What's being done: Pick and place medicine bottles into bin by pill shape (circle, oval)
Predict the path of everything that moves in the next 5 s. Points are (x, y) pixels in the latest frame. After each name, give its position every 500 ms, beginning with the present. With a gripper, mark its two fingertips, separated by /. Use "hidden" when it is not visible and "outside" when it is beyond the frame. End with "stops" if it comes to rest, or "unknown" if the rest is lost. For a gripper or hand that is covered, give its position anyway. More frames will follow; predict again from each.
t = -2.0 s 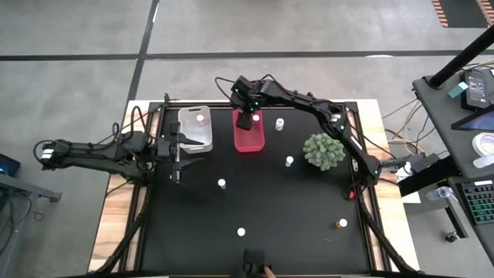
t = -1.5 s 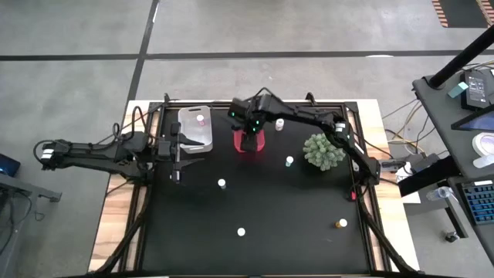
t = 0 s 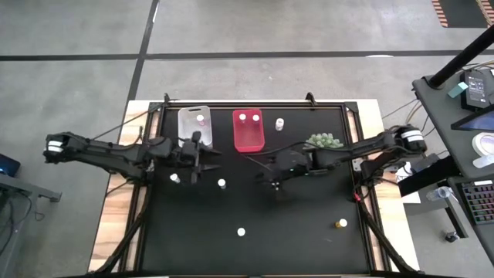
left gripper: (222, 153)/(222, 166) (242, 179)/(240, 193) (246, 198)/(240, 210) (245, 216)/(235, 225) (244, 229)/(232, 237) (245, 228)/(235, 237) (245, 228)/(236, 236) (242, 225)/(236, 230) (234, 203)/(229, 208) (226, 180)/(221, 186) (204, 136)/(205, 142)
right gripper: (259, 171)/(260, 182) (277, 164)/(279, 175) (284, 163)/(285, 173) (288, 163)/(288, 172) stops

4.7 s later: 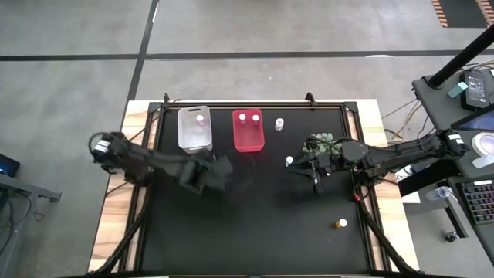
left gripper: (222, 171)/(218, 177) (196, 122)/(199, 128) (188, 116)/(193, 121) (188, 118)/(192, 124) (188, 118)/(193, 124) (188, 117)/(193, 124) (187, 115)/(195, 125) (196, 112)/(204, 123) (218, 124)/(224, 137) (223, 135)/(224, 148) (225, 139)/(225, 153)
right gripper: (291, 163)/(291, 171) (290, 162)/(290, 170) (286, 160)/(286, 166) (286, 158)/(286, 165) (286, 158)/(286, 165) (286, 158)/(286, 165) (286, 158)/(286, 165) (286, 158)/(286, 165) (286, 151)/(286, 158) (287, 139)/(287, 146) (281, 125)/(280, 133)

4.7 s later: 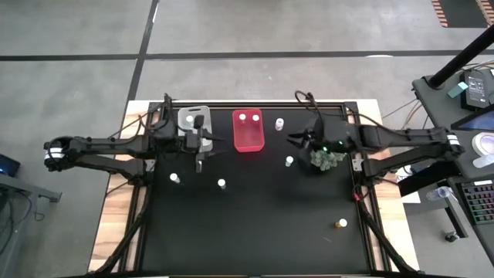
right gripper: (288, 134)/(287, 141) (277, 118)/(275, 127) (282, 115)/(276, 125) (283, 118)/(276, 127) (283, 120)/(277, 127) (283, 120)/(277, 127) (283, 118)/(278, 125) (278, 115)/(272, 122) (268, 114)/(262, 121) (255, 116)/(249, 123) (246, 122)/(241, 129)

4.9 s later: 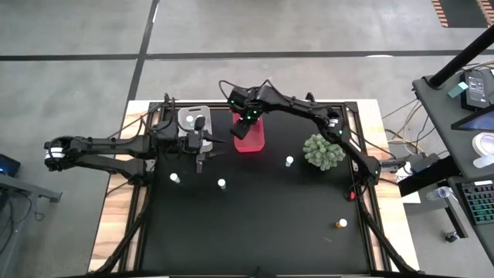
left gripper: (226, 141)/(225, 153) (226, 141)/(225, 153) (226, 141)/(225, 153) (226, 141)/(225, 153) (226, 141)/(225, 153) (226, 141)/(225, 153) (226, 143)/(225, 155) (227, 148)/(225, 159) (224, 165)/(221, 175) (222, 176)/(220, 187) (224, 179)/(220, 188)
right gripper: (246, 122)/(241, 129) (245, 124)/(239, 131) (245, 125)/(239, 132) (246, 124)/(238, 133) (245, 122)/(237, 131) (244, 119)/(237, 129) (248, 124)/(244, 134) (260, 141)/(259, 151) (262, 156)/(263, 166) (261, 161)/(262, 171) (261, 161)/(262, 171)

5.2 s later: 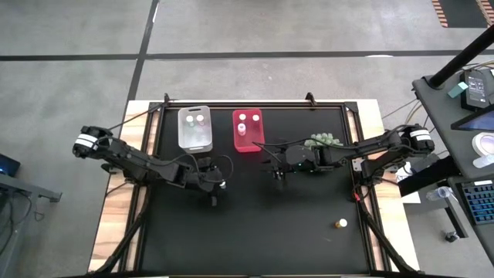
small clear white-capped bottle: (222, 184) (231, 176) (241, 168) (255, 132) (253, 125) stops
left gripper: (224, 181)/(221, 188) (233, 173)/(230, 180) (242, 165)/(240, 172) (253, 129)/(255, 136) (252, 122)/(255, 128) (251, 123)/(255, 129) (251, 124)/(255, 130) (250, 122)/(256, 130) (249, 121)/(255, 130) (248, 124)/(254, 133) (246, 140)/(249, 150)
right gripper: (261, 161)/(262, 171) (270, 160)/(271, 170) (279, 159)/(279, 168) (293, 148)/(293, 158) stops

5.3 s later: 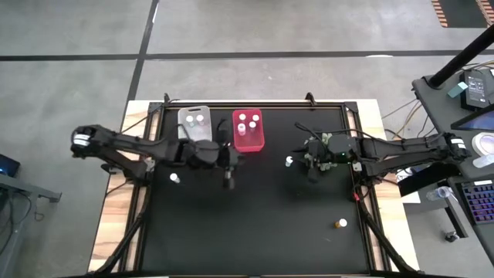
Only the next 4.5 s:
white-capped bottle with teal contents: (289, 161) (289, 161) (289, 161) (289, 161) (288, 161) (280, 161) (268, 161) (256, 161) (252, 161) (252, 160)
left gripper: (245, 149)/(245, 160) (238, 157)/(237, 165) (231, 164)/(228, 170) (228, 168)/(225, 172) (228, 168)/(225, 172) (233, 166)/(230, 170) (241, 163)/(239, 168) (249, 160)/(247, 166) (252, 158)/(250, 164) (252, 158)/(251, 163)
right gripper: (292, 151)/(293, 160) (290, 153)/(291, 162) (287, 155)/(289, 165) (287, 157)/(288, 165) (286, 158)/(288, 164) (279, 158)/(280, 164) (267, 158)/(269, 165) (255, 159)/(257, 165) (252, 157)/(254, 165) (254, 153)/(256, 164)

